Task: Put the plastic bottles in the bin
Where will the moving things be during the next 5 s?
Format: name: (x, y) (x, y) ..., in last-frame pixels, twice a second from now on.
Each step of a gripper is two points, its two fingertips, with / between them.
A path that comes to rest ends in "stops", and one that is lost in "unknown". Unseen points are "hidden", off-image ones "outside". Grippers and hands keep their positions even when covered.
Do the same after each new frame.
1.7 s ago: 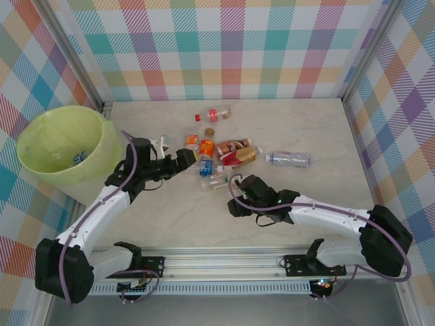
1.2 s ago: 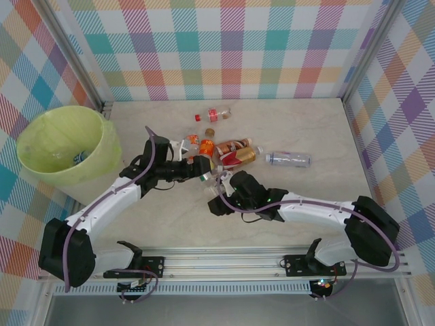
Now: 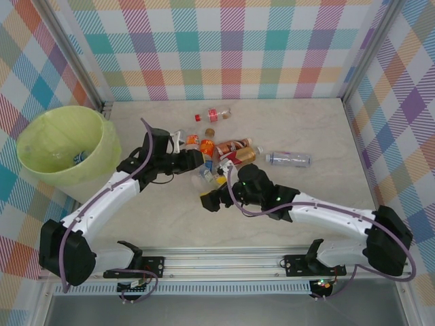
clear bottle with pale label: (198, 174) (169, 142) (151, 124) hidden hidden (76, 158) hidden hidden hidden (63, 160) (63, 160)
robot's left gripper: (193, 156)/(200, 153) (160, 120)/(169, 116) (92, 97)/(105, 91) (23, 104)/(31, 92) (21, 144)/(24, 132) (22, 154)/(27, 123) (53, 130)/(65, 103) (115, 118)/(129, 101) (141, 145)/(156, 133) (158, 158)/(173, 146) (175, 168)/(192, 162)
robot's right gripper: (200, 194)/(217, 179) (232, 168)/(257, 165) (248, 167)/(272, 171) (245, 168)/(270, 172) (243, 168)/(267, 171) (239, 167)/(264, 172) (237, 168)/(259, 174) (232, 169)/(251, 182) (230, 166)/(241, 185) (232, 172)/(238, 185) (233, 166)/(242, 176)

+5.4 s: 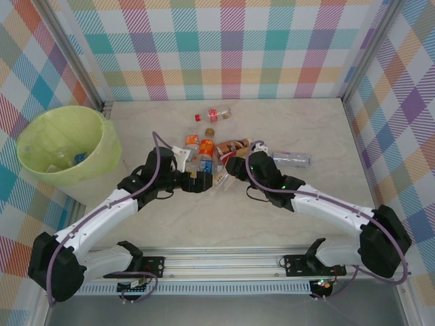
clear bottle with white and orange label: (226, 175) (220, 169) (214, 163) (207, 158) (174, 140) (125, 114) (80, 92) hidden hidden hidden hidden
robot's left gripper: (191, 169)/(211, 172) (213, 171)/(227, 183) (215, 172)/(222, 180) (209, 163)/(218, 170) (169, 147)/(184, 148) (116, 117)/(134, 113) (55, 118)/(71, 107) (48, 138)/(60, 124) (62, 134)/(83, 113) (89, 127)/(107, 108) (96, 136)/(115, 120)
robot's right gripper: (230, 159)/(242, 162) (218, 157)/(230, 154) (212, 156)/(223, 150) (208, 152)/(224, 145) (245, 144)/(267, 153) (267, 151)/(285, 166) (269, 152)/(287, 167) (269, 152)/(287, 167) (269, 152)/(289, 168) (291, 151)/(306, 170) (299, 146)/(309, 167)

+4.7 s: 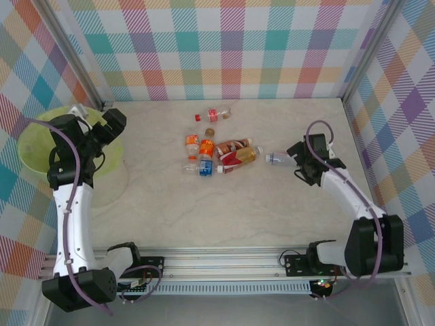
bluish clear bottle with lilac label: (289, 160) (289, 160) (288, 161) (288, 161) (272, 156) (241, 149) (223, 148) (209, 149) (187, 143) (154, 125) (101, 99)
robot's left gripper: (95, 130)/(112, 112) (101, 141)/(120, 126) (105, 144)/(125, 131) (108, 140)/(126, 128) (127, 137)/(143, 127) (174, 140)/(191, 137) (194, 147)/(212, 152) (199, 147)/(211, 152) (199, 149)/(208, 151) (175, 142)/(185, 141) (96, 113)/(110, 108)
robot's right gripper: (296, 151)/(310, 171) (301, 148)/(308, 169) (299, 154)/(303, 168) (299, 153)/(303, 162) (283, 139)/(288, 145) (245, 128)/(252, 130) (209, 126)/(216, 125) (197, 130)/(203, 129) (195, 133)/(202, 131) (204, 124)/(222, 123) (228, 134)/(249, 136)

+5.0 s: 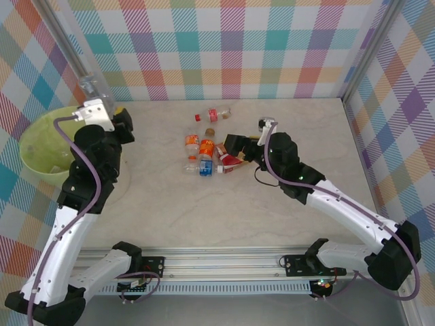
bluish clear bottle with lilac label: (101, 99) (49, 105) hidden hidden hidden hidden hidden hidden (64, 165) stops
water bottle with blue label and white cap: (203, 168) (203, 168) (203, 168) (203, 168) (203, 168) (203, 168) (203, 168) (203, 168) (203, 169) (199, 174) (188, 179)
robot's left gripper: (95, 113)/(109, 108) (47, 122)/(60, 113) (16, 153)/(28, 138) (15, 166)/(36, 139) (36, 146)/(60, 121) (117, 130)/(143, 118) (171, 163)/(191, 150) (181, 174)/(191, 153) (191, 173)/(196, 156) (188, 172)/(194, 160) (178, 172)/(187, 163)
robot's right gripper: (228, 134)/(250, 136) (231, 132)/(252, 135) (230, 132)/(253, 133) (230, 132)/(252, 134) (227, 134)/(249, 135) (239, 138)/(262, 144) (252, 146)/(275, 155) (259, 148)/(282, 157) (272, 154)/(294, 165) (276, 157)/(297, 168) (243, 157)/(265, 158)

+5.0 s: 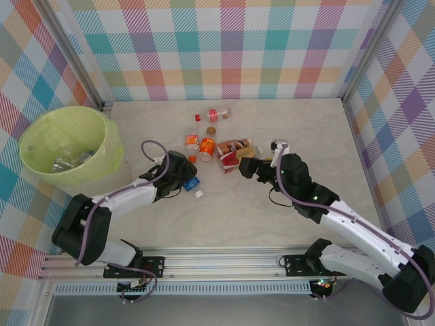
water bottle with blue label and white cap: (188, 179) (177, 153) (155, 128) (114, 117) (88, 130) (92, 145) (92, 145) hidden hidden (92, 145) (92, 145)
robot's left gripper: (178, 173)/(187, 164) (170, 146)/(182, 140) (140, 111)/(156, 105) (79, 105)/(96, 95) (43, 123)/(56, 109) (58, 135)/(77, 111) (70, 131)/(89, 108) (121, 117)/(142, 103) (136, 128)/(155, 115) (138, 131)/(158, 119) (144, 135)/(162, 123)
robot's right gripper: (243, 157)/(265, 158) (224, 157)/(245, 152) (226, 153)/(247, 149) (230, 152)/(251, 148) (230, 152)/(251, 148) (235, 149)/(257, 147) (246, 150)/(270, 155) (246, 154)/(267, 165) (226, 154)/(245, 166) (228, 158)/(244, 169) (238, 170)/(251, 175)

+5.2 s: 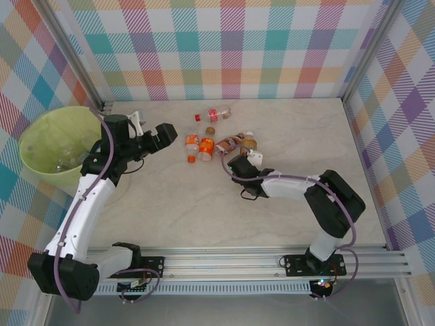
bottle with red and gold label: (248, 153) (239, 148) (230, 148) (221, 150) (213, 152) (191, 141) (165, 127) (104, 105) (75, 120) hidden hidden
robot's left gripper: (152, 137)/(170, 126) (176, 142)/(191, 132) (206, 143)/(218, 133) (209, 148)/(224, 140) (211, 146)/(221, 141) (194, 138)/(206, 134) (149, 116)/(166, 112) (75, 99)/(96, 90) (42, 121)/(59, 104) (53, 130)/(73, 106) (109, 103)/(134, 89)
robot's right gripper: (240, 170)/(253, 173) (237, 169)/(251, 169) (226, 171)/(239, 167) (220, 174)/(232, 169) (216, 177)/(228, 170) (221, 166)/(241, 156) (245, 158)/(269, 160) (246, 159)/(269, 164) (245, 158)/(268, 162) (245, 158)/(268, 162) (242, 155)/(265, 159)

